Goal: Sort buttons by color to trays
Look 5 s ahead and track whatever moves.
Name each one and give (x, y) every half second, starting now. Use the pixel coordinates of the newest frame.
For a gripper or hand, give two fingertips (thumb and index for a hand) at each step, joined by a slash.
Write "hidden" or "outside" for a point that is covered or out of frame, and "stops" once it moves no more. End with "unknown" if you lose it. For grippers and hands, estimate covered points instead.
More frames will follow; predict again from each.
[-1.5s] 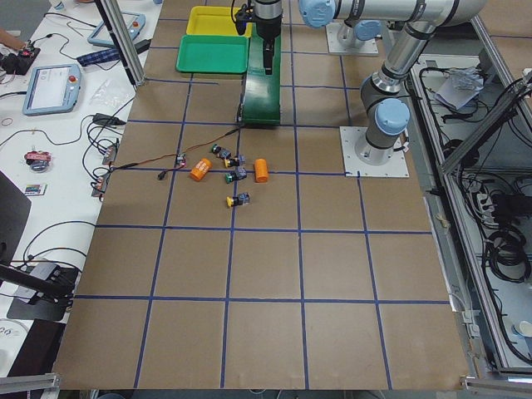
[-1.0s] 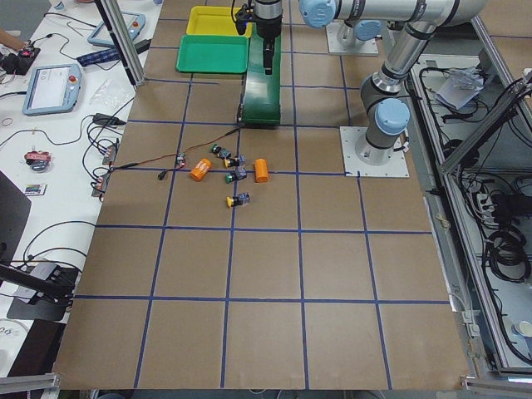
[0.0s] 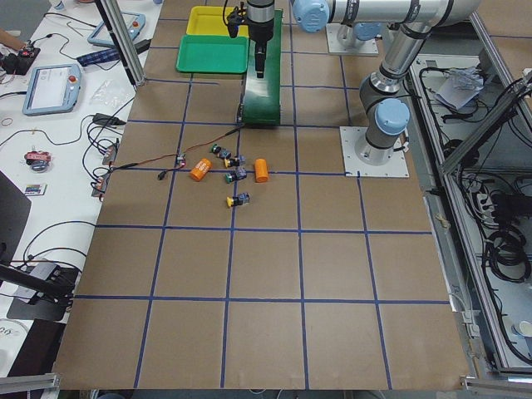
human hand: (26, 48)/(27, 51) (26, 48)/(27, 51) (26, 48)/(27, 51) (26, 48)/(27, 51) (26, 48)/(27, 51) (26, 48)/(27, 51) (22, 44)/(25, 44) (17, 38)/(22, 36) (14, 35)/(21, 32) stops
robot's left gripper: (261, 78)/(262, 61) (259, 81)/(260, 64) (252, 83)/(253, 65) (245, 85)/(245, 68) (241, 91)/(239, 73) (235, 102)/(228, 84) (224, 118)/(215, 100) (212, 139)/(202, 122) (210, 159)/(199, 142) (209, 167)/(200, 151) (208, 175)/(198, 159)

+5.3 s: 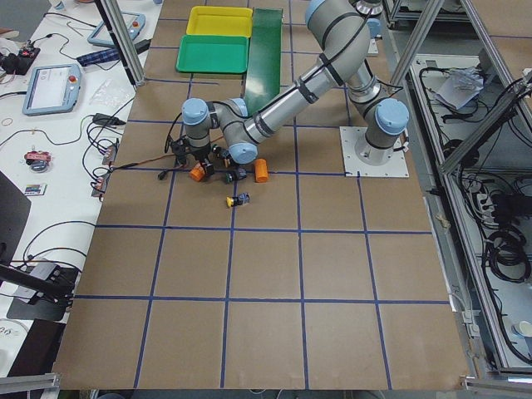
orange cylinder: (200, 170) (198, 170) (209, 151) (222, 128) (234, 106) (244, 102) (253, 102) (257, 105) (257, 103) (257, 101) (258, 98)
robot's left gripper: (209, 176)/(199, 160) (208, 173)/(202, 163) (208, 164)/(202, 155) (224, 136)/(215, 128) (243, 105)/(232, 100) (254, 96)/(242, 93) (261, 101)/(249, 99) (264, 104)/(253, 102) (268, 100)/(251, 97) (266, 91)/(246, 84) (262, 115)/(243, 104)

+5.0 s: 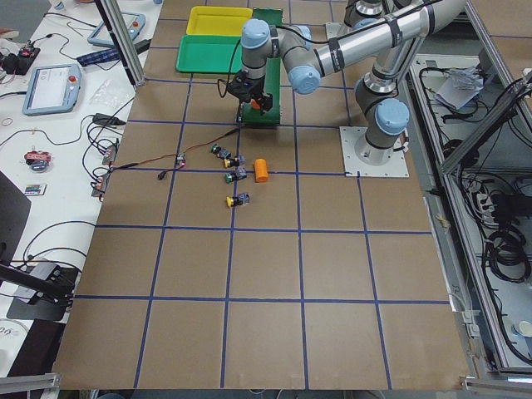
orange cylinder: (258, 98) hidden hidden hidden (259, 84) (259, 81) (260, 78) (260, 75) (261, 72) (261, 69) (261, 65)
robot's left gripper: (262, 114)/(243, 103) (264, 143)/(246, 129) (274, 161)/(254, 149) (277, 166)/(256, 156) (279, 164)/(256, 158) (273, 166)/(252, 160) (273, 168)/(252, 162) (274, 170)/(253, 164) (275, 171)/(254, 165) (273, 172)/(256, 167) (268, 171)/(257, 168)

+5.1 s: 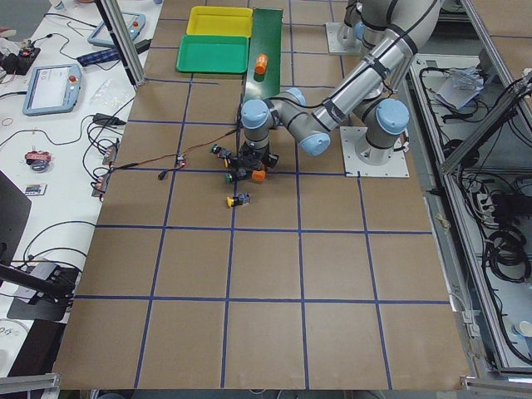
orange cylinder: (261, 64) (262, 61) (262, 58) (263, 57) hidden hidden hidden hidden hidden hidden (266, 37)
orange cylinder: (259, 170) (255, 150) (256, 123) (258, 101) (259, 103) (261, 105) (261, 106) (260, 106) (260, 104) (261, 101) (261, 98)
robot's left gripper: (266, 170)/(255, 167) (261, 150)/(250, 147) (258, 110)/(246, 109) (266, 100)/(255, 100) (268, 102)/(258, 102) (267, 104)/(256, 104) (266, 104)/(255, 104) (266, 105)/(255, 105) (269, 102)/(249, 101) (261, 94)/(240, 89) (255, 121)/(234, 111)

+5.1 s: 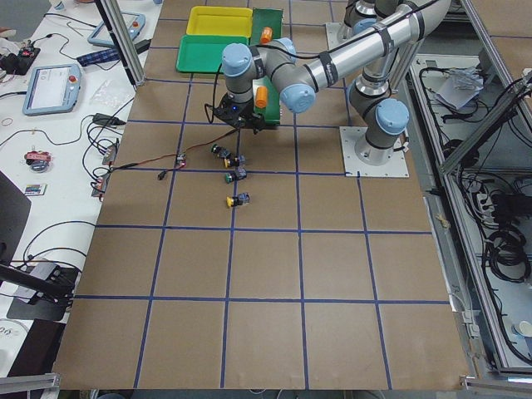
orange cylinder: (266, 37) (266, 34) (266, 31) (267, 28) (267, 25) (267, 23) (267, 21) (267, 19) (268, 17) stops
orange cylinder: (261, 97) (262, 93) (262, 89) (263, 86) (263, 83) (263, 80) (263, 77) (263, 73) (263, 70) (263, 67) (264, 64)
yellow push button: (238, 200) (238, 200) (238, 200) (238, 200) (238, 200) (238, 200) (241, 185) (245, 164) (249, 143) (256, 120) (259, 109)
robot's left gripper: (256, 132)/(236, 121) (260, 166)/(244, 150) (256, 186)/(244, 167) (243, 203)/(238, 183) (243, 208)/(239, 188) (241, 210)/(237, 192) (237, 198)/(236, 191) (240, 180)/(240, 172) (250, 142)/(250, 135) (255, 120)/(256, 113) (261, 115)/(261, 108)
robot's right gripper: outside outside outside outside outside outside outside (271, 2)/(255, 2) (271, 9)/(255, 8) (274, 17)/(258, 15) (276, 24)/(259, 23)

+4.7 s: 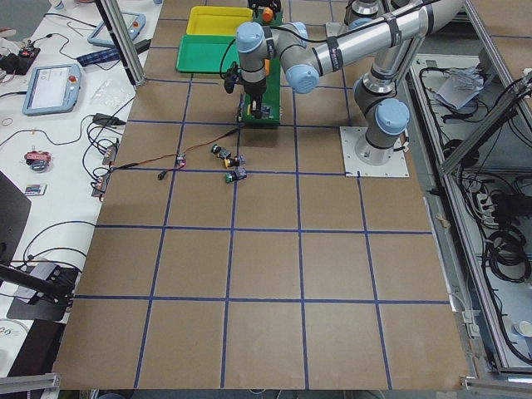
orange cylinder: (268, 14) (268, 12) (268, 10) (268, 8) (275, 5) (279, 4) stops
orange cylinder: (263, 66) (264, 63) (264, 60) (264, 57) hidden hidden hidden hidden hidden (265, 41) (265, 38)
yellow push button: (259, 111) (258, 108) (257, 105) (256, 102) (255, 103) (254, 103) (254, 100) (254, 97) (254, 93) (254, 89) (255, 86)
robot's left gripper: (258, 118)/(259, 111) (262, 110)/(262, 103) (260, 106)/(260, 100) (256, 109)/(257, 103) (253, 111)/(254, 105) (256, 110)/(257, 99) (259, 108)/(261, 91) (253, 124)/(253, 106) (245, 163)/(244, 144) (239, 184)/(238, 164) (236, 185)/(235, 165)

